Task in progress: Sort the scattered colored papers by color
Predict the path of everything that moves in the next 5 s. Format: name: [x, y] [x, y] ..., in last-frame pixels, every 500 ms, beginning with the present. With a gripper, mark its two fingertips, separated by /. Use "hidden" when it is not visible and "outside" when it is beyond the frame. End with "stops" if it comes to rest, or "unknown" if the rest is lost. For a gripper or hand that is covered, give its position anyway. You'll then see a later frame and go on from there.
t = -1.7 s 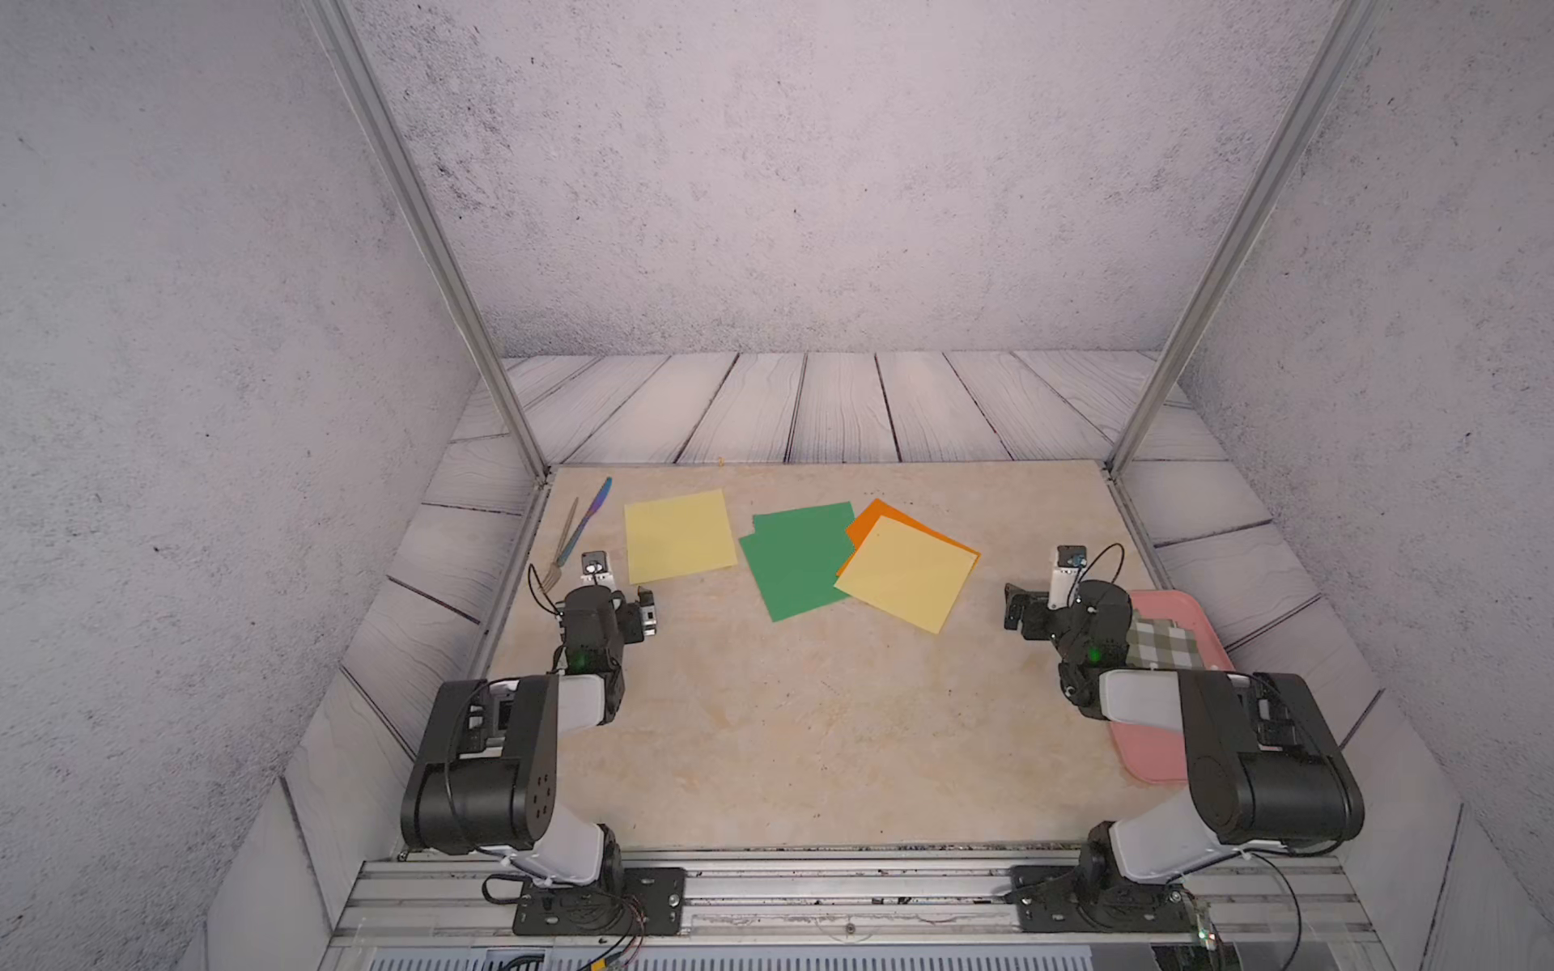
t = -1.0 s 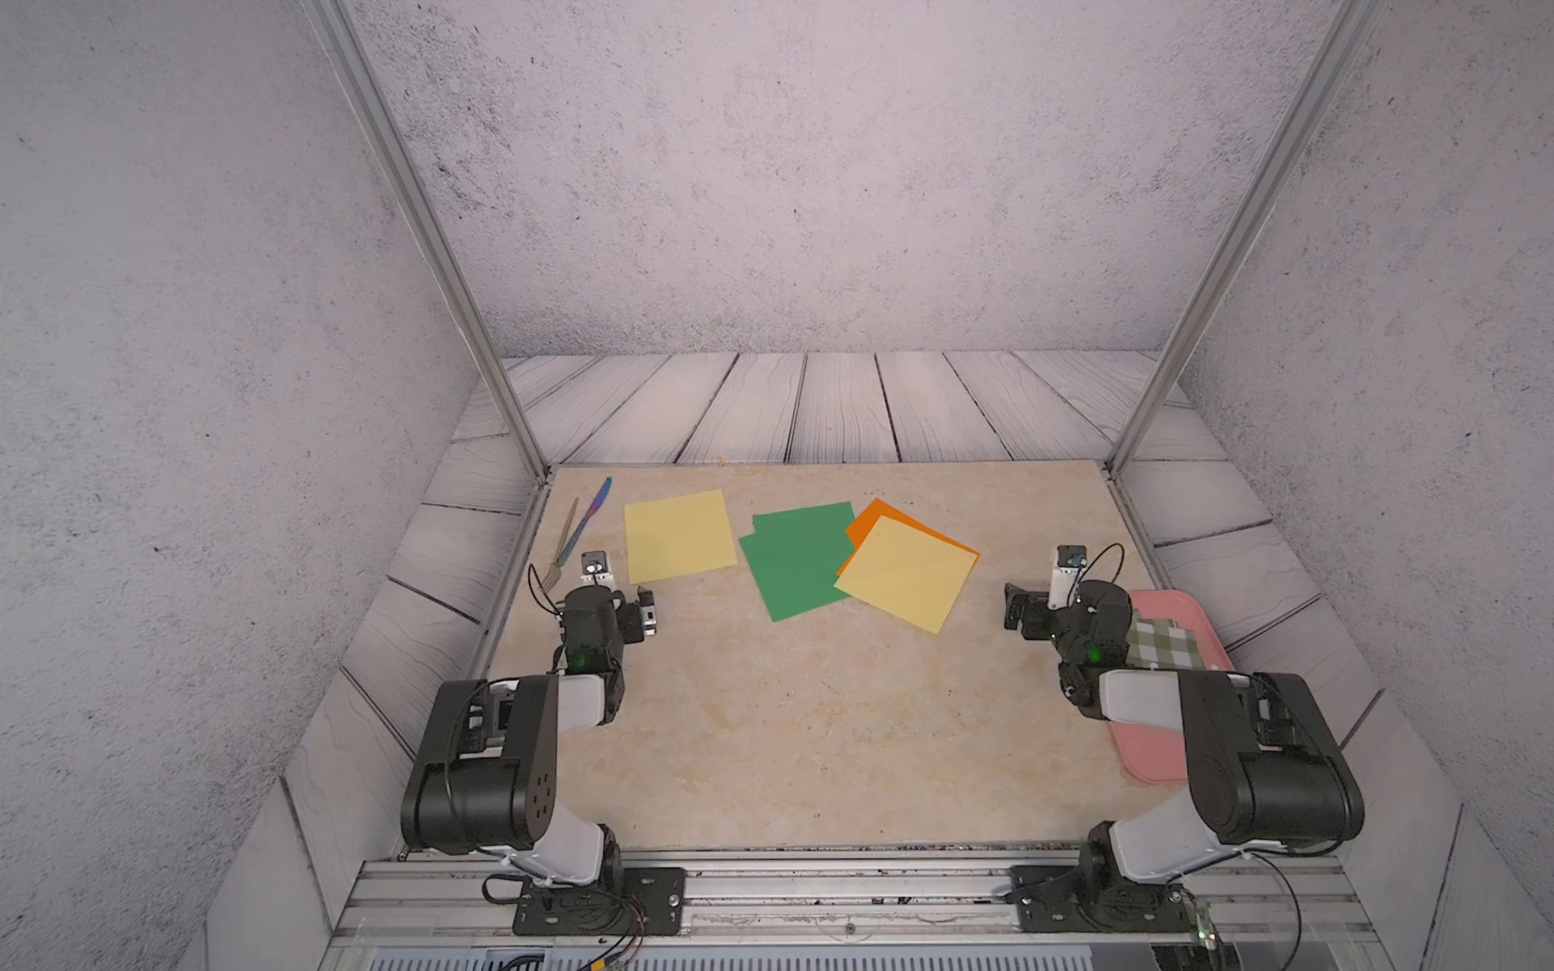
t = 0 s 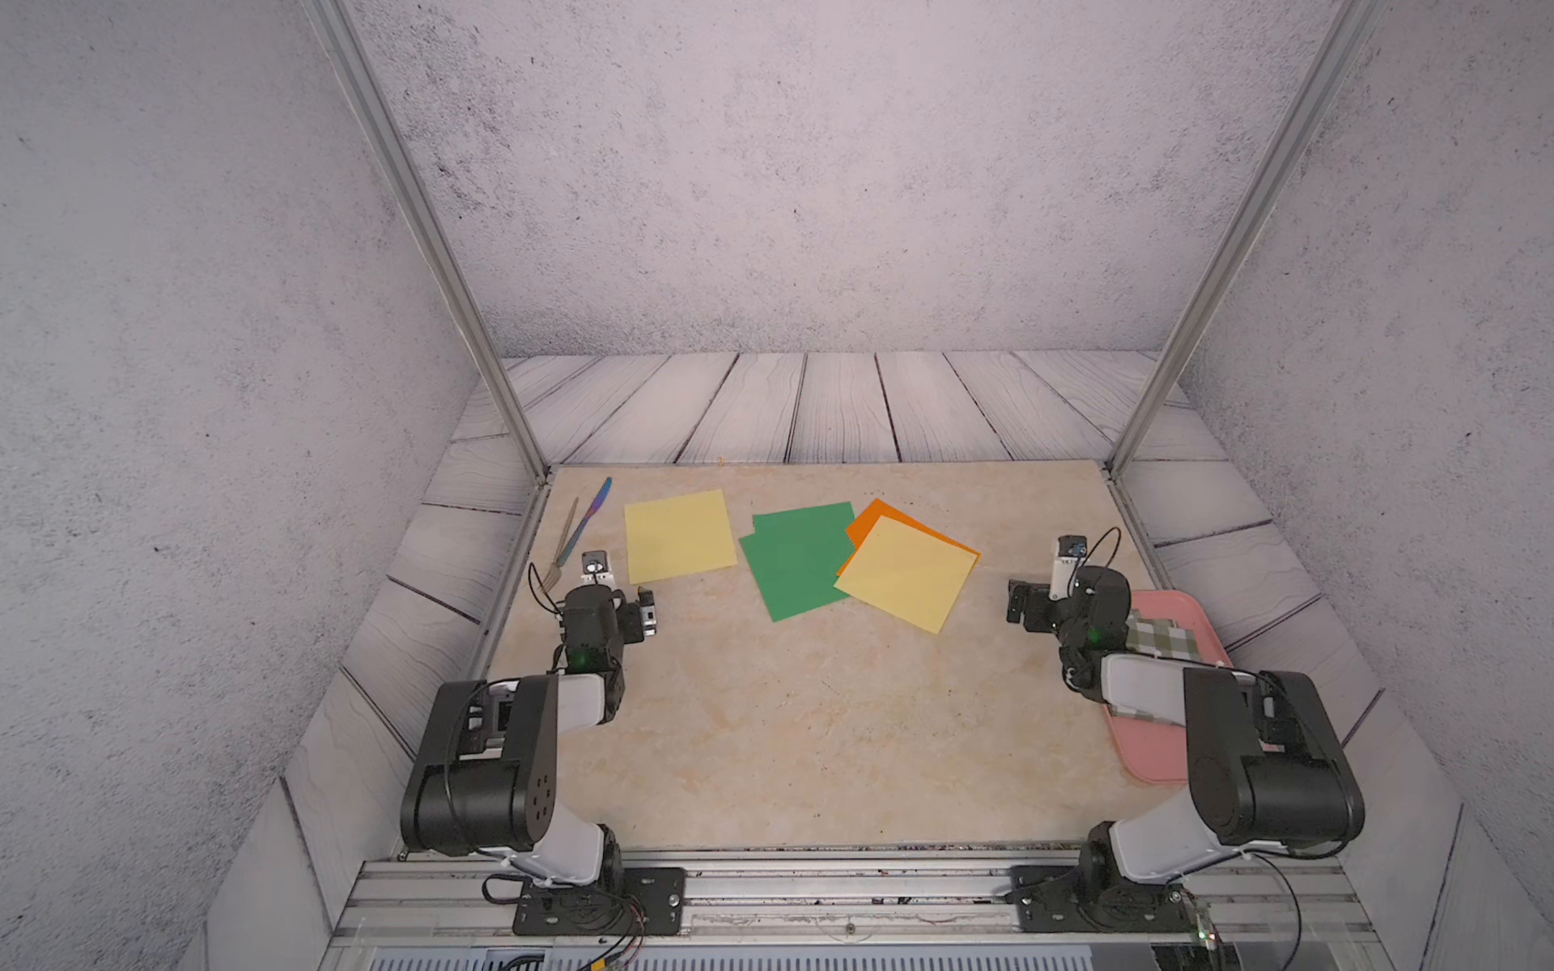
yellow paper sheet: [680, 534] [680, 535] [680, 537] [680, 540] [680, 542] [686, 565] [701, 620] [717, 674] [726, 706] stops
robot's left gripper: [581, 599]/[639, 591] [574, 527]/[631, 519] [632, 494]/[680, 481] [667, 511]/[702, 493] [675, 540]/[709, 522] [675, 571]/[710, 552] [703, 640]/[743, 620] [719, 711]/[765, 689] [709, 648]/[760, 626] [666, 714]/[722, 691] [670, 727]/[725, 703]
robot's right gripper: [1013, 584]/[1072, 587] [1046, 532]/[1112, 541] [971, 493]/[1032, 496] [864, 521]/[913, 518] [848, 555]/[896, 548] [853, 578]/[902, 571] [854, 591]/[904, 584] [859, 607]/[911, 603] [829, 634]/[874, 639] [803, 663]/[844, 669] [790, 675]/[829, 679]

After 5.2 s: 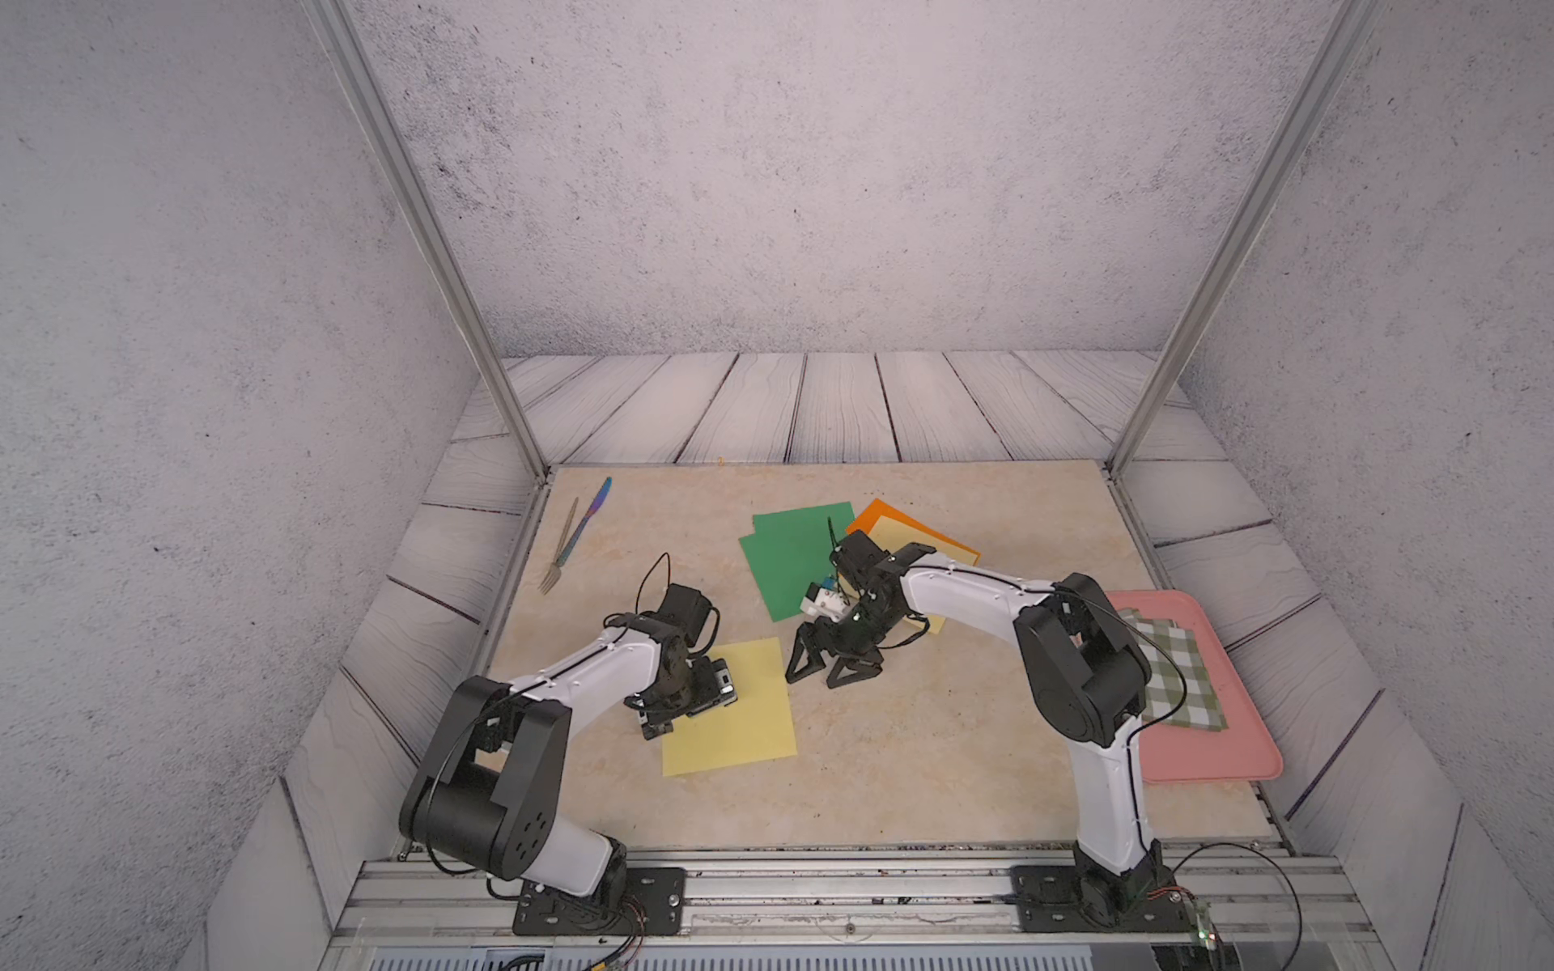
yellow paper sheet: [726, 706] [726, 704] [731, 692] [750, 668] [761, 668] [776, 670] [784, 669] [792, 668] [795, 666] stops
robot's left gripper: [673, 728]/[727, 703] [674, 731]/[726, 703] [685, 723]/[733, 690] [718, 698]/[760, 663] [721, 697]/[761, 661] [724, 695]/[763, 659] [734, 690]/[771, 653] [739, 687]/[775, 649] stops
robot's right gripper: [788, 679]/[827, 685] [771, 684]/[809, 694] [765, 691]/[793, 699] [759, 687]/[792, 698] [783, 682]/[816, 698] [809, 675]/[837, 699] [846, 691]/[873, 724] [839, 688]/[863, 721] [833, 681]/[861, 707] [856, 686]/[890, 702] [833, 690]/[865, 703]

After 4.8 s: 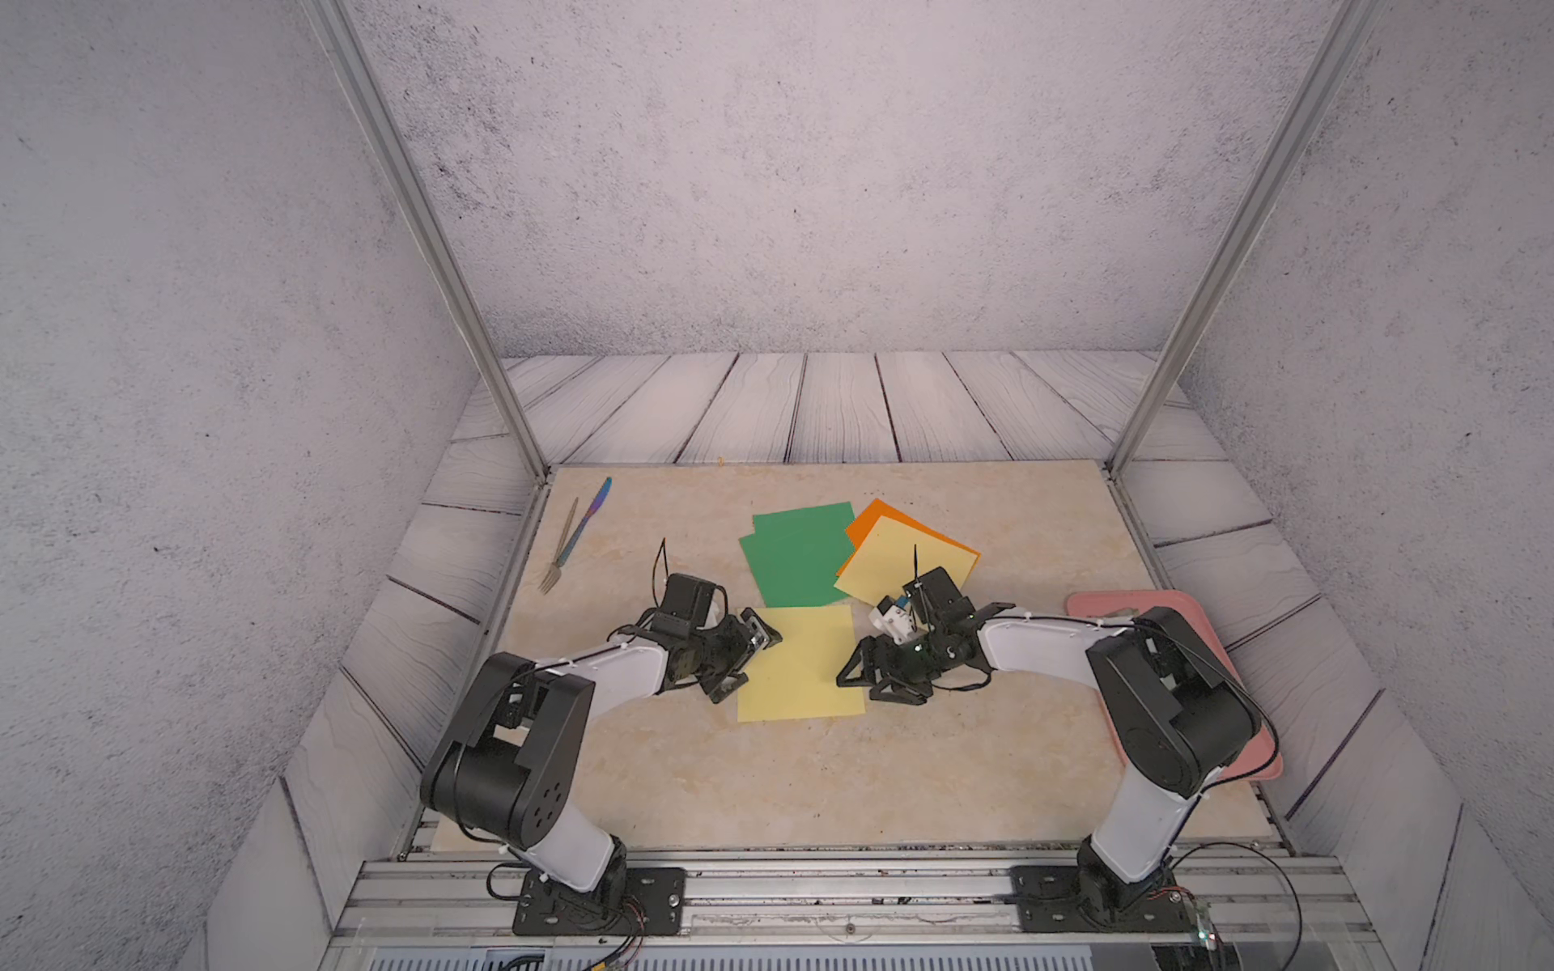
yellow paper sheet: [799, 660] [802, 655] [799, 654] [780, 670] [785, 668] [796, 657] [794, 651] [784, 645] [774, 639] [764, 638] [758, 643]
robot's left gripper: [745, 685]/[779, 646] [757, 683]/[790, 644] [760, 683]/[794, 645] [727, 702]/[774, 671] [737, 696]/[781, 664] [755, 686]/[796, 653] [755, 685]/[797, 654] [736, 657]/[783, 629] [704, 722]/[748, 686] [706, 720]/[744, 680] [716, 702]/[746, 665]
robot's right gripper: [842, 689]/[875, 703] [826, 682]/[856, 695] [826, 675]/[846, 684] [838, 680]/[852, 685] [826, 677]/[857, 688] [820, 677]/[845, 689] [826, 679]/[837, 684] [824, 673]/[832, 677] [815, 654]/[822, 660] [804, 642]/[810, 650] [802, 643]/[808, 653]

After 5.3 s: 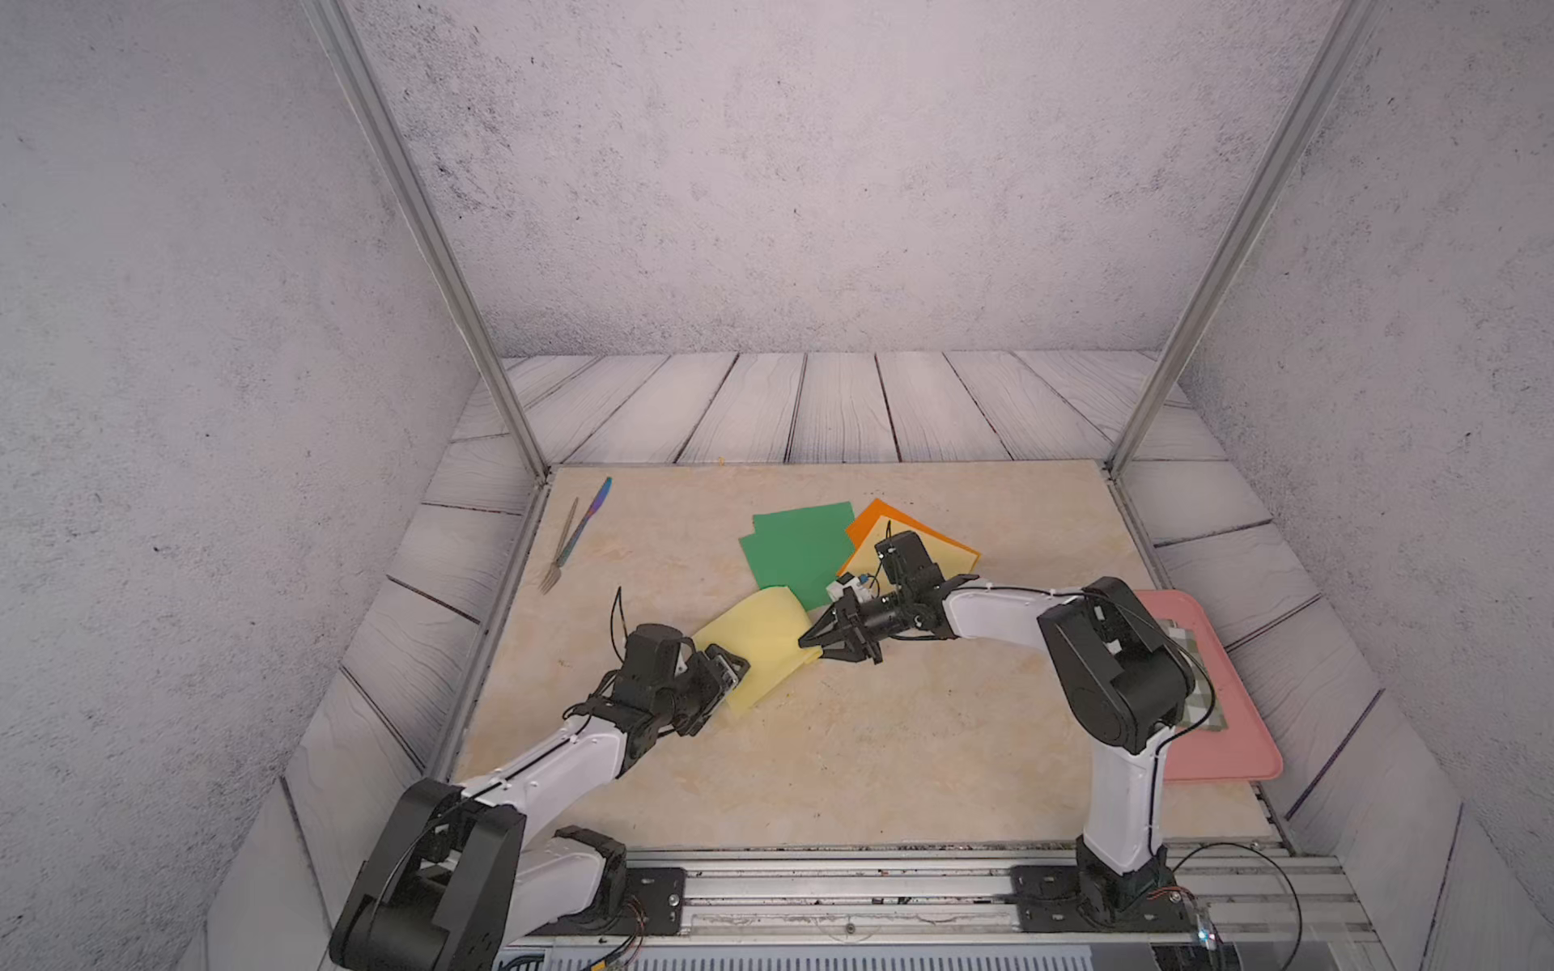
yellow paper sheet: [755, 646] [758, 648] [761, 651] [765, 653] [770, 655] [770, 655] [724, 702] [715, 736] [699, 740] [697, 709] [694, 706]
robot's left gripper: [719, 696]/[746, 664] [724, 677]/[744, 652] [720, 671]/[740, 646] [725, 669]/[742, 648] [734, 660]/[736, 656] [731, 659]/[732, 659] [685, 683]/[686, 682] [667, 704]/[667, 704] [642, 725]/[643, 725] [645, 703]/[645, 702] [633, 720]/[649, 708]
robot's right gripper: [800, 643]/[807, 653] [804, 655]/[811, 666] [805, 660]/[812, 671] [808, 667]/[815, 678] [810, 672]/[818, 684] [804, 659]/[828, 688] [856, 659]/[900, 669] [858, 646]/[903, 655] stops

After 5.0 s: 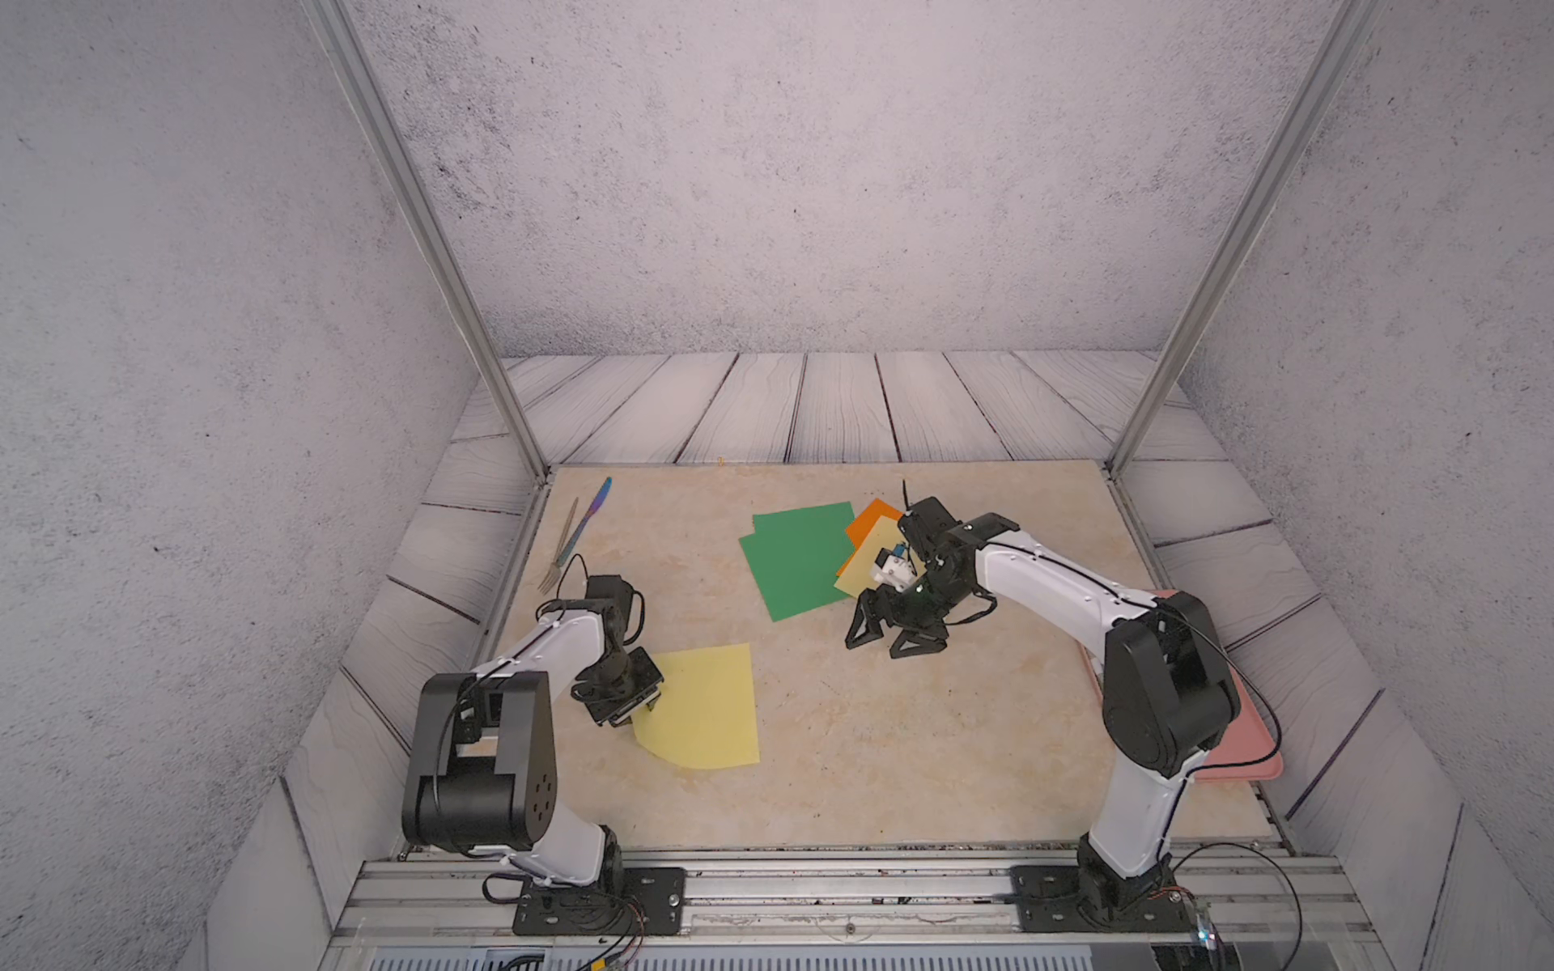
robot's left gripper: [633, 720]/[649, 708] [615, 716]/[638, 701] [626, 680]/[652, 661] [737, 646]/[764, 627] [755, 666]/[781, 648] [764, 689]/[793, 674] [758, 719]/[790, 706] [738, 732]/[773, 719] [788, 597]/[821, 586] [828, 558]/[859, 550] [832, 570]/[862, 560]
robot's right gripper: [849, 643]/[891, 654] [850, 649]/[893, 660] [846, 625]/[887, 640] [853, 585]/[892, 606] [861, 588]/[902, 609] [864, 606]/[905, 627] [864, 617]/[905, 638] [866, 623]/[907, 644] [902, 567]/[939, 593] [922, 547]/[959, 576] [926, 564]/[964, 592]

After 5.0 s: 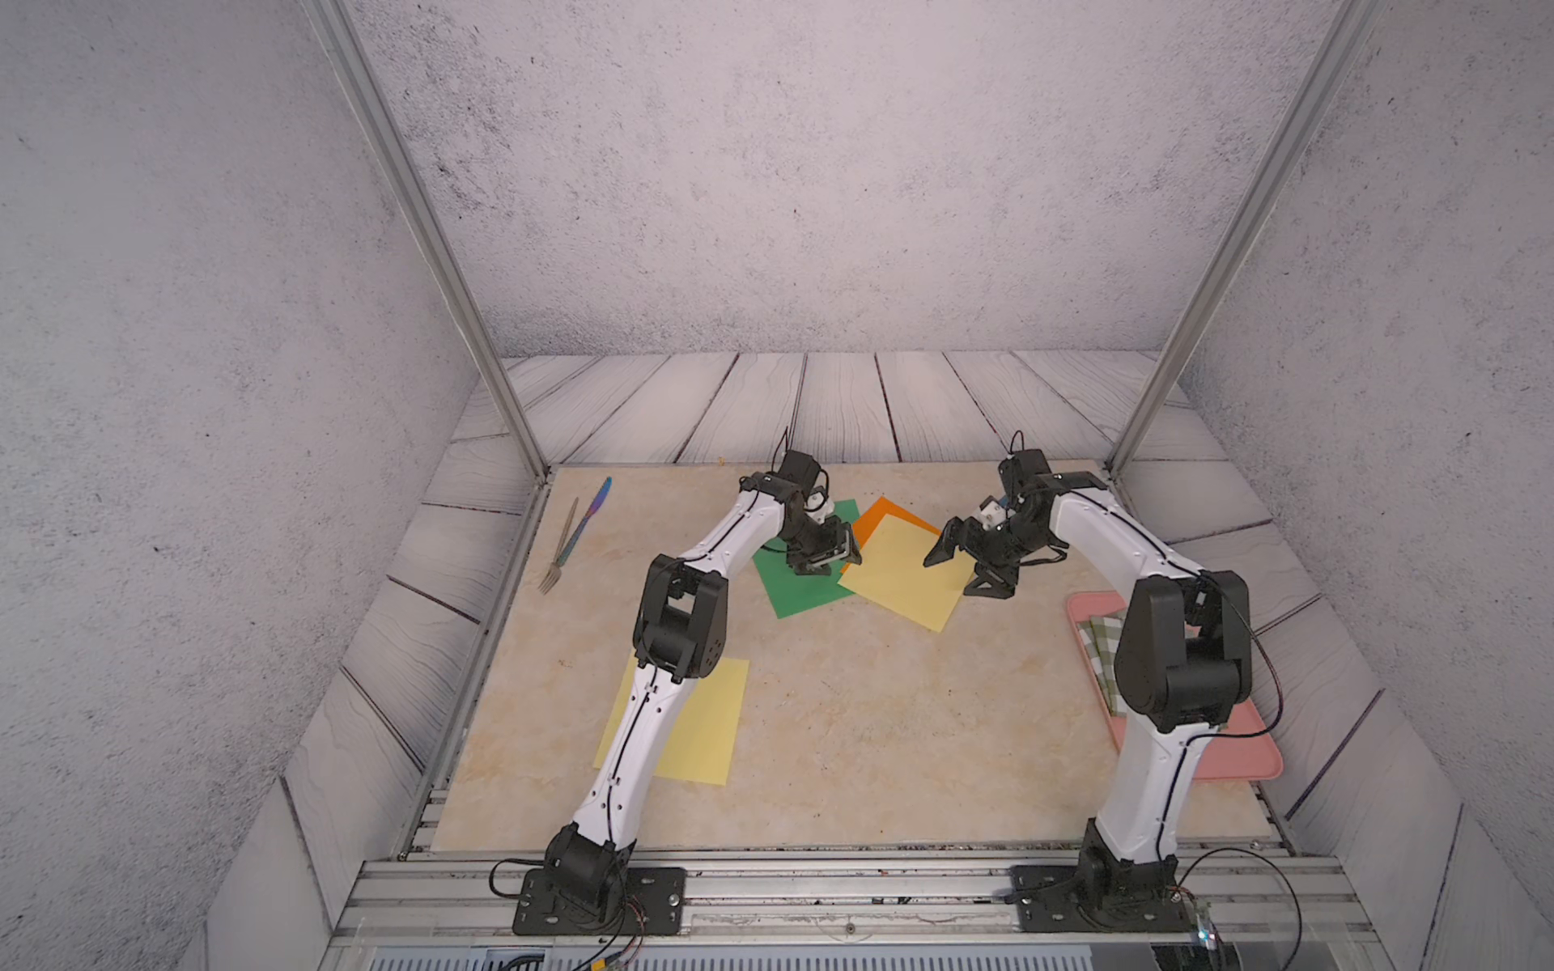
robot's left gripper: [832, 571]/[861, 561] [850, 559]/[879, 549] [856, 560]/[885, 550] [857, 572]/[886, 562] [859, 580]/[887, 570] stops
robot's right gripper: [926, 563]/[964, 591] [927, 572]/[965, 601] [929, 578]/[968, 606] [937, 582]/[975, 611] [938, 595]/[974, 627] [933, 597]/[965, 627] [928, 590]/[954, 617] [925, 584]/[947, 609] [933, 592]/[952, 610] [938, 584]/[955, 599] [931, 571]/[948, 587]

